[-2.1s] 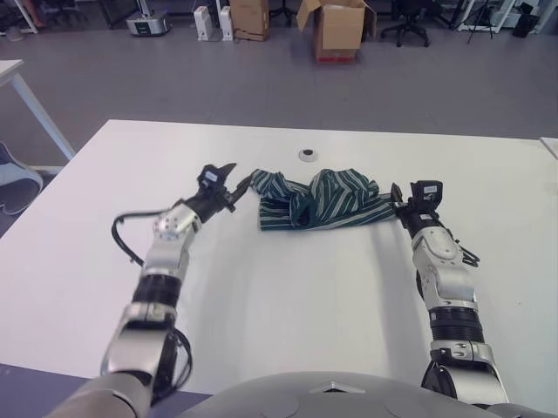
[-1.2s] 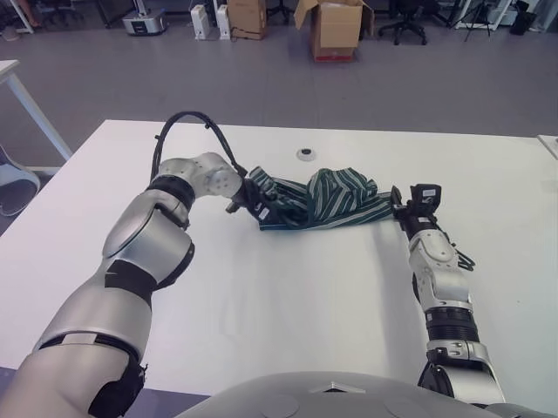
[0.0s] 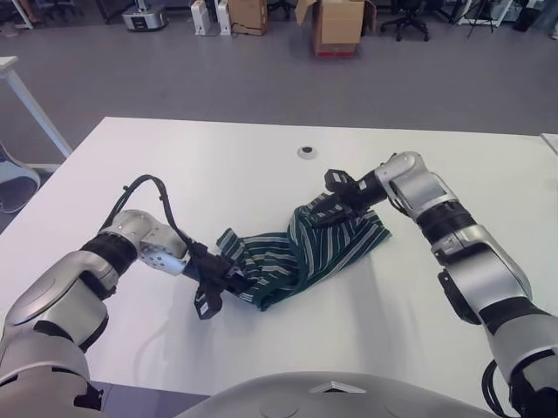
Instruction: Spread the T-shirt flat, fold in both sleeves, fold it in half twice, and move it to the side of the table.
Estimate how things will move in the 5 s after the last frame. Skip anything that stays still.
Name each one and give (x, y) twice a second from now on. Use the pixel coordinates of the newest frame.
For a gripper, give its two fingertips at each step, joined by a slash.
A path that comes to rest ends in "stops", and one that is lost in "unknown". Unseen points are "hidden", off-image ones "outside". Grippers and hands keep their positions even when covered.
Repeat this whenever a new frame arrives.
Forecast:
green striped T-shirt: (305, 253) (324, 256) (334, 238) (339, 207) (343, 176) (347, 97) (336, 63) (320, 119) (314, 242) (305, 308) (302, 307)
left gripper: (251, 280)/(253, 286) (288, 288)/(288, 294) (298, 259)/(297, 264) (289, 204)/(288, 209) (279, 149)/(279, 154) outside outside (241, 117)/(240, 121) (221, 264)/(219, 268) (236, 292)/(234, 301) (255, 244)/(253, 254)
right gripper: (310, 210)/(314, 226) (320, 217)/(324, 226) (341, 191)/(344, 198) (370, 145)/(371, 150) (398, 98)/(398, 103) outside outside (410, 139)/(411, 144) (403, 276)/(405, 281) (382, 270)/(381, 278) (373, 203)/(371, 211)

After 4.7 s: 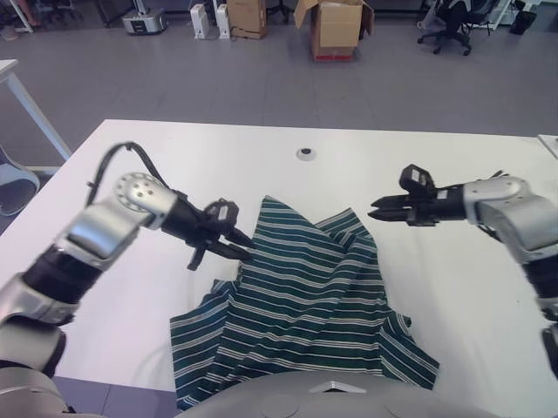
green striped T-shirt: (301, 312) (303, 303) (305, 294) (301, 285) (292, 272) (293, 260) (308, 253) (308, 253) (309, 253) (313, 253) (315, 253)
left gripper: (255, 245)/(253, 258) (255, 244)/(254, 252) (254, 241)/(253, 245) (249, 231)/(248, 235) (233, 191)/(234, 199) (219, 188)/(221, 198) (210, 240)/(210, 250) (192, 243)/(199, 250) (203, 249)/(206, 254) (241, 257)/(241, 261) (247, 239)/(247, 243)
right gripper: (371, 205)/(367, 214) (374, 203)/(374, 209) (370, 201)/(372, 205) (336, 200)/(337, 204) (335, 216)/(333, 224) (352, 225)/(350, 236) (382, 218)/(381, 228) (402, 214)/(394, 219) (406, 214)/(398, 219) (404, 216)/(396, 222) (409, 248)/(400, 253)

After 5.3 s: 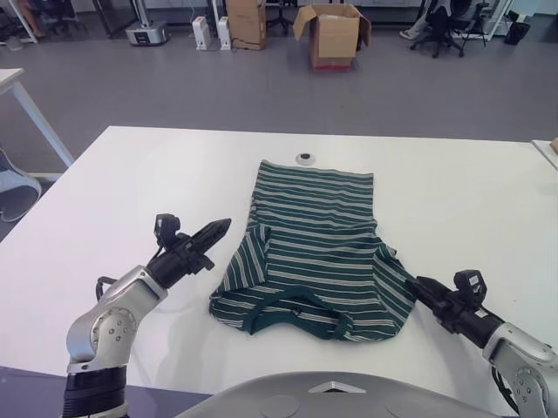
green striped T-shirt: (315, 253) (326, 255) (316, 253) (316, 253) (316, 266) (316, 280) (316, 286) (316, 286) (316, 286) (325, 268) (334, 251)
left gripper: (230, 219)/(231, 222) (231, 219)/(232, 222) (236, 219)/(237, 222) (224, 257)/(227, 273) (234, 296)/(234, 308) (243, 336)/(241, 343) (242, 342)/(237, 354) (233, 361)/(223, 375) (262, 347)/(253, 366) (275, 283)/(270, 296) (288, 220)/(287, 226)
right gripper: (416, 277)/(406, 282) (427, 264)/(426, 268) (349, 249)/(346, 253) (403, 253)/(393, 271) (390, 287)/(386, 302) (377, 322)/(378, 333) (370, 329)/(376, 345) (371, 329)/(377, 345) (367, 329)/(372, 345) (379, 296)/(382, 307) (392, 263)/(392, 270)

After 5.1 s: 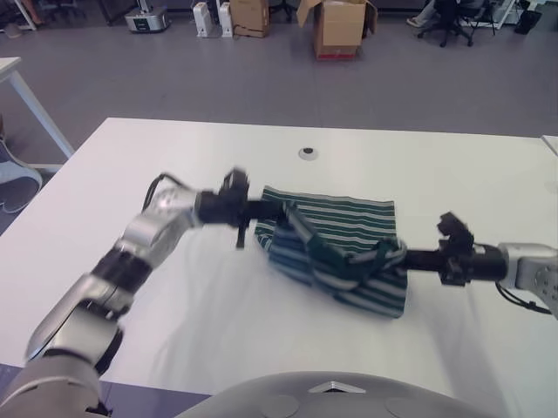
green striped T-shirt: (336, 247) (328, 228) (323, 221) (311, 243) (300, 266) (302, 266) (302, 266) (305, 264) (289, 291) (278, 292) (280, 263)
left gripper: (290, 207)/(290, 212) (277, 162)/(282, 167) (247, 163)/(256, 167) (265, 188)/(272, 197) (284, 213)/(289, 227) (261, 239)/(264, 254) (229, 274)/(221, 307) (275, 285)/(267, 307) (270, 347)/(264, 356) (258, 338)/(254, 343) (254, 259)/(253, 265)
right gripper: (394, 256)/(394, 262) (385, 190)/(384, 195) (369, 145)/(368, 149) (351, 165)/(347, 174) (334, 185)/(326, 199) (335, 268)/(330, 287) (375, 271)/(371, 301) (338, 287)/(339, 314) (328, 311)/(330, 326) (327, 286)/(329, 293) (324, 222)/(324, 226)

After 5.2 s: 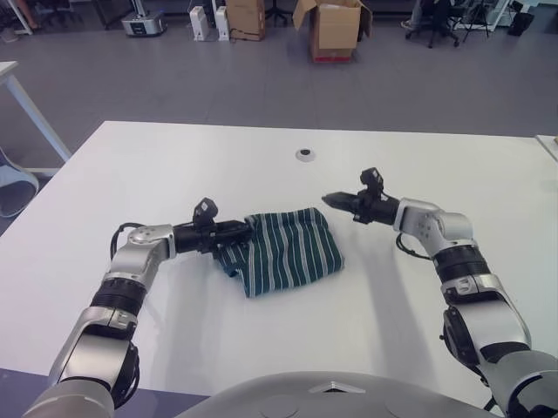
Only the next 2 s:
green striped T-shirt: (281, 252) (278, 254) (124, 217) (119, 217) (117, 218)
left gripper: (253, 228)/(253, 234) (288, 246)/(286, 256) (123, 210)/(127, 214) (203, 187)/(209, 186) (235, 166)/(242, 163)
right gripper: (323, 197)/(322, 199) (341, 162)/(340, 165) (358, 172)/(357, 175) (381, 184)/(379, 196) (380, 192)/(375, 210)

